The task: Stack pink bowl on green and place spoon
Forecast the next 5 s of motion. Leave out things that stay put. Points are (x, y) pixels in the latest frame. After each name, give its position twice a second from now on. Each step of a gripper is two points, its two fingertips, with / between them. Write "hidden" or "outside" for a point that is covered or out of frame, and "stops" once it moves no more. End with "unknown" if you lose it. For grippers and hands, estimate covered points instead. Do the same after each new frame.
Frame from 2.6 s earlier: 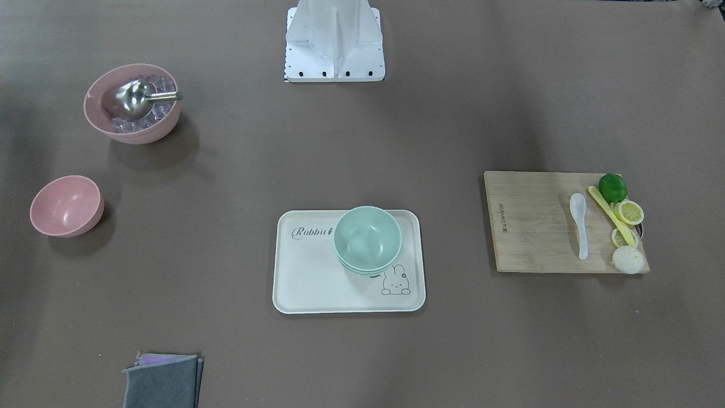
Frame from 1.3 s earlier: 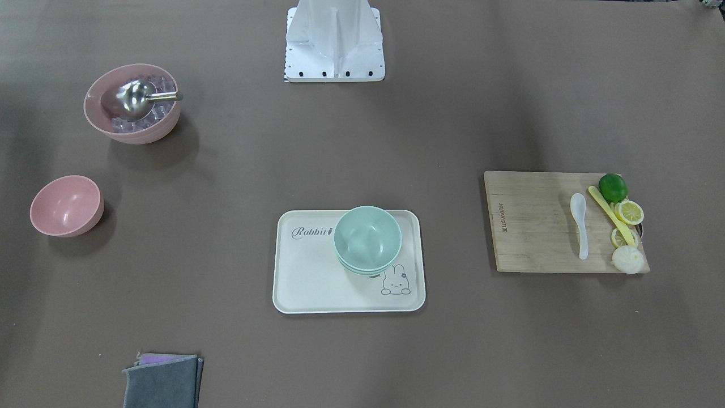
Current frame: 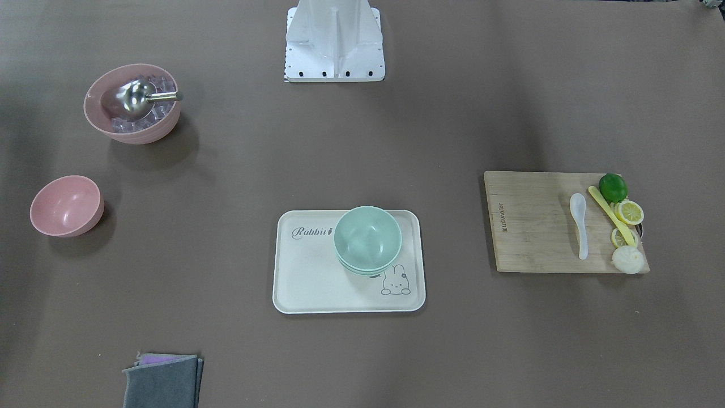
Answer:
small pink bowl: (67, 206) (67, 206) (67, 206) (67, 206) (67, 206) (67, 206) (67, 206) (67, 207) (67, 208) (69, 212) (80, 225)
robot's right gripper: outside outside outside outside outside outside (39, 219)/(1, 219) (52, 212)/(15, 211) (45, 209)/(31, 208) (43, 209)/(41, 209) (38, 221)/(37, 221)

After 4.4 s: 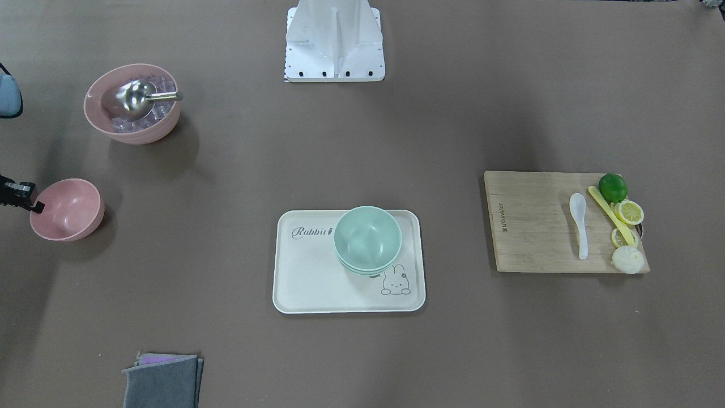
small pink bowl: (67, 210) (78, 222) (89, 235) (107, 246) (162, 248) (197, 249) (209, 247) (222, 246) (231, 244) (240, 243) (270, 243)
white spoon: (579, 221) (579, 221) (579, 221) (579, 221) (579, 221) (579, 221) (579, 221) (579, 221) (579, 221) (581, 218) (594, 203)
robot's left gripper: outside outside (706, 228)/(663, 221) (660, 239)/(618, 234) (632, 242)/(592, 239) (601, 240)/(564, 238) (596, 240)/(565, 239) (593, 238)/(570, 237) (587, 238)/(572, 237) (579, 235)/(572, 234) (594, 221)/(588, 220)
robot's right gripper: (41, 209)/(40, 209) (38, 218)/(36, 218) (46, 231)/(45, 231) (85, 242)/(83, 242) (147, 244)/(145, 244) (174, 243)/(173, 243) (192, 241)/(191, 241) (203, 240)/(202, 240) (205, 240)/(204, 240) (211, 239)/(210, 239) (243, 239)/(242, 239)

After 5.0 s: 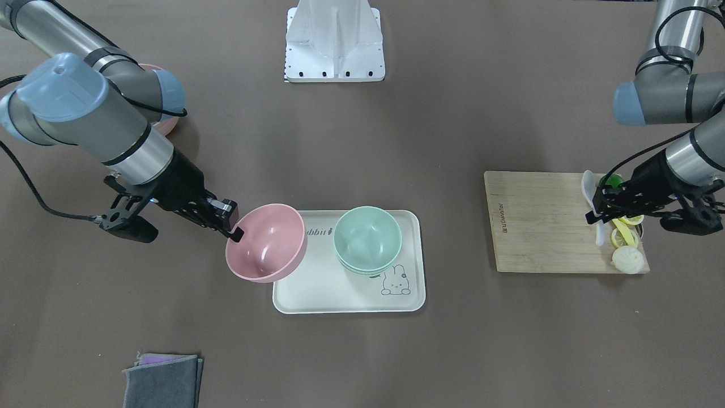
small pink bowl: (266, 243) (326, 243) (368, 243) stops
white spoon: (594, 203) (596, 202) (598, 201) (598, 201) (598, 201) (598, 201) (585, 207) (502, 222) (425, 236) (403, 239) (381, 243)
robot's left gripper: (593, 222)/(587, 221) (599, 219)/(593, 217) (600, 219)/(593, 218) (600, 219)/(593, 218) (600, 219)/(593, 218) (600, 220)/(593, 218) (592, 224)/(585, 223) (507, 239)/(500, 238) (415, 259)/(407, 257) (380, 262)/(372, 260) (373, 262)/(364, 259)
robot's right gripper: (240, 239)/(238, 239) (307, 241)/(305, 241) (343, 238)/(342, 238) (346, 232)/(345, 231) (344, 229)/(343, 229) (346, 229)/(337, 226) (332, 224)/(301, 215) (278, 240)/(242, 231) (233, 248)/(196, 241) stops

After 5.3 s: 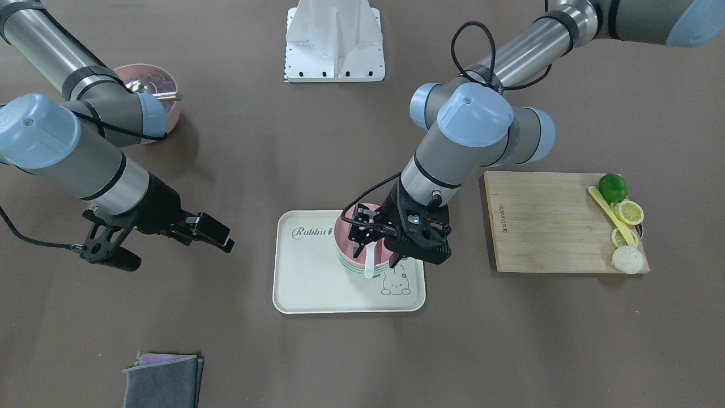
robot's left gripper: (386, 264)/(357, 255) (420, 265)/(374, 255) (605, 269)/(561, 259) outside/(691, 247) outside outside outside outside outside stops
robot's right gripper: (231, 249)/(193, 242) (233, 249)/(195, 242) (200, 255)/(164, 248) (92, 261)/(50, 260) outside outside outside outside outside stops

